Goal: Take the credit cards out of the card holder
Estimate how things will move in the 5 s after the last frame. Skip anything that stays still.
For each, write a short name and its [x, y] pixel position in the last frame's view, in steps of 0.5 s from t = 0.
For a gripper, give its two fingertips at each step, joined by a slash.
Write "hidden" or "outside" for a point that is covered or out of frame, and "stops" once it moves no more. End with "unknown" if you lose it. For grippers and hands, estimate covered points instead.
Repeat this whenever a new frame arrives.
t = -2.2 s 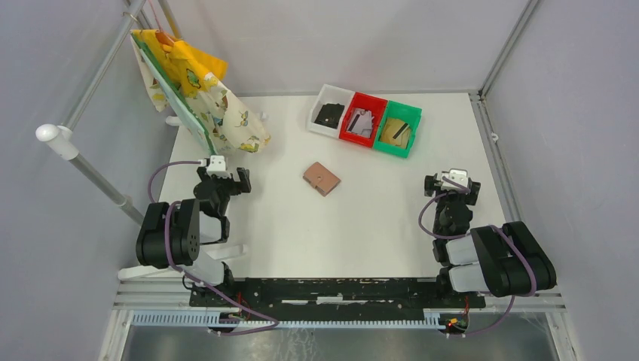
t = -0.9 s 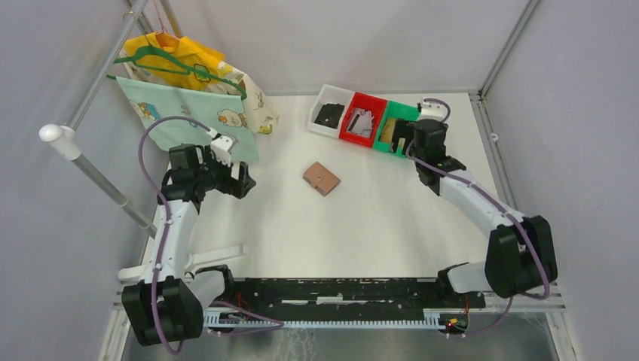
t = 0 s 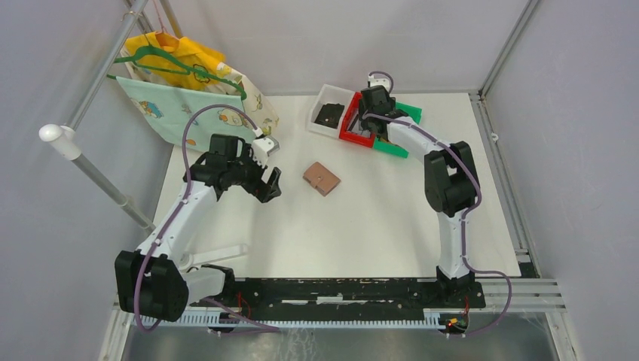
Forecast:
brown leather card holder: [321, 179] [321, 184] [321, 189] [321, 195] [317, 202] [316, 203] [316, 203] [316, 208] [316, 222] [316, 228] [315, 227]
white bin with black cards: [330, 112] [324, 127] [318, 142] [313, 156] [308, 163] stops
red bin with silver cards: [363, 120] [359, 134] [354, 148] [350, 161] [345, 167] stops
green bin with gold cards: [397, 130] [394, 142] [390, 155] [387, 167] [383, 173] stops
robot's left gripper: [262, 175]/[280, 192] [262, 169]/[280, 186] [264, 168]/[281, 185] [267, 170]/[284, 187] [264, 173]/[282, 191] [255, 173]/[274, 191] [244, 174]/[265, 190] stops
robot's right gripper: [368, 123]/[387, 122] [375, 122]/[387, 121] [375, 134]/[381, 134] [365, 165]/[371, 165] [353, 161]/[382, 161] [318, 208]/[340, 195] [305, 202]/[320, 195] [309, 202]/[319, 198] [308, 213]/[310, 211] [313, 228]/[332, 210] [329, 228]/[342, 223]

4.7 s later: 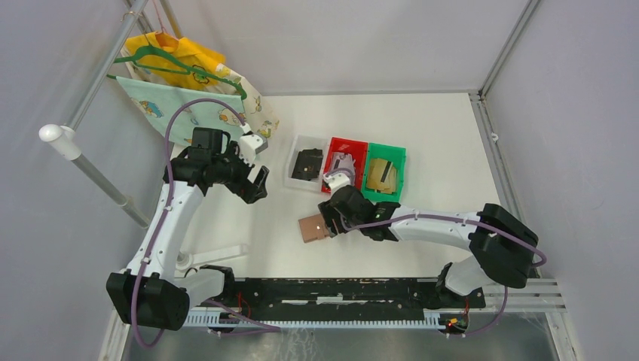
brown leather card holder: [316, 227] [315, 227] [308, 225] [306, 215] [295, 213] [290, 206] [288, 184] [287, 176] [286, 174] [285, 171] [286, 167]
robot's left gripper: [247, 176]/[266, 193] [248, 177]/[266, 195] [257, 183]/[272, 201] [279, 199]/[288, 217] [284, 207]/[285, 227] [285, 211]/[285, 216] [282, 185]/[286, 187] [283, 185]/[287, 186] [283, 182]/[287, 183] [282, 177]/[286, 179] [283, 175]/[287, 176]
robot's right gripper: [326, 224]/[343, 215] [325, 229]/[334, 226] [323, 227]/[323, 227] [317, 220]/[317, 220] [307, 210]/[307, 210] [305, 205]/[309, 196] [295, 186]/[316, 168] [286, 182]/[298, 171] [287, 176]/[294, 171] [293, 167]/[293, 167] [310, 162]/[310, 162]

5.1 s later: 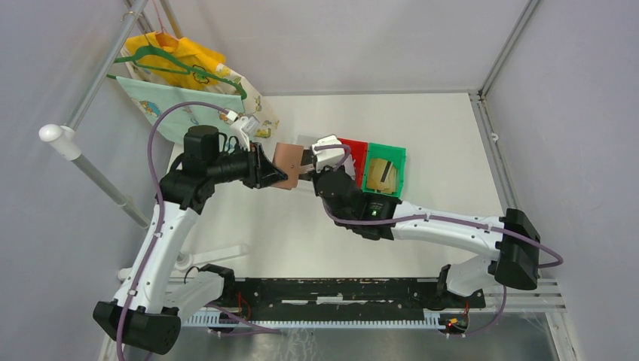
brown leather card holder: [287, 166] [290, 167] [291, 172] [304, 182] [321, 193] [311, 200] [288, 202] [285, 198] [295, 185] stops
robot's left gripper: [282, 173]/[287, 175] [284, 173]/[288, 175] [286, 178]/[288, 182] [287, 185]/[288, 190] [282, 175]/[290, 198] [280, 196]/[289, 218] [277, 195]/[286, 219] [281, 193]/[281, 193] [286, 177]/[286, 177] [287, 183]/[287, 183] [286, 185]/[286, 185]
robot's right gripper: [318, 163]/[318, 163] [322, 167]/[347, 154] [303, 193]/[317, 174] [306, 184]/[309, 180] [318, 183]/[318, 183] [305, 194]/[305, 194] [284, 179]/[284, 179] [271, 184]/[279, 177] [329, 182]/[346, 160] [326, 214]/[329, 188] [318, 209]/[319, 186]

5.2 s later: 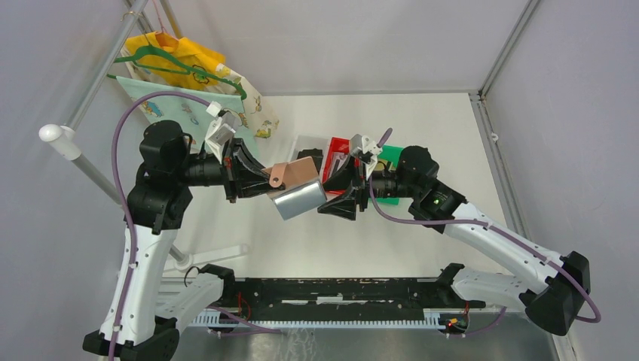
robot's left gripper: [285, 184]/[285, 184] [285, 185]/[285, 185] [285, 186]/[285, 186] [281, 168]/[283, 193] [274, 178]/[279, 206] [283, 182]/[284, 188] [286, 176]/[286, 176] [285, 172]/[285, 172] [285, 172]/[285, 172] [285, 176]/[285, 176] [284, 179]/[284, 179]
robot's right gripper: [318, 208]/[319, 189] [316, 197]/[316, 183] [296, 197]/[295, 178] [301, 185]/[301, 185] [303, 186]/[303, 186] [293, 193]/[293, 193] [311, 211]/[310, 193] [316, 217]/[315, 203] [311, 208]/[312, 197] [308, 203]/[311, 186] [296, 184]/[299, 169]

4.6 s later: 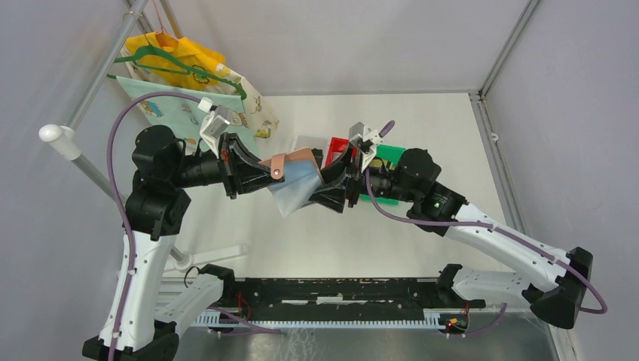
robot's left gripper: [284, 176]/[284, 176] [284, 180]/[284, 180] [283, 178]/[284, 186] [277, 172]/[281, 200] [283, 180]/[285, 192] [284, 184]/[284, 186] [284, 181]/[284, 185] [285, 186]/[285, 186] [288, 176]/[288, 176] stops
robot's right gripper: [305, 194]/[309, 178] [295, 181]/[298, 168] [296, 173]/[296, 173] [297, 172]/[297, 172] [293, 178]/[293, 178] [294, 178]/[294, 178] [294, 182]/[294, 182] [294, 182]/[294, 182] [311, 207]/[308, 190] [317, 216]/[315, 200] [314, 208]/[314, 202]

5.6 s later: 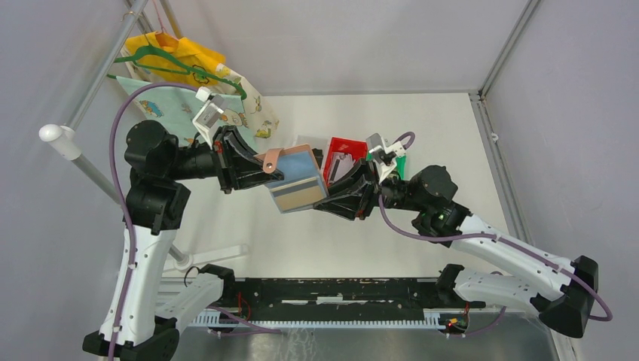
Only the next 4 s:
robot's right gripper: [314, 202]/[314, 195] [315, 194]/[316, 187] [321, 190]/[322, 184] [325, 185]/[326, 177] [325, 190]/[327, 175] [324, 212]/[323, 188] [321, 197]/[322, 182] [316, 201]/[315, 179] [306, 192]/[306, 163]

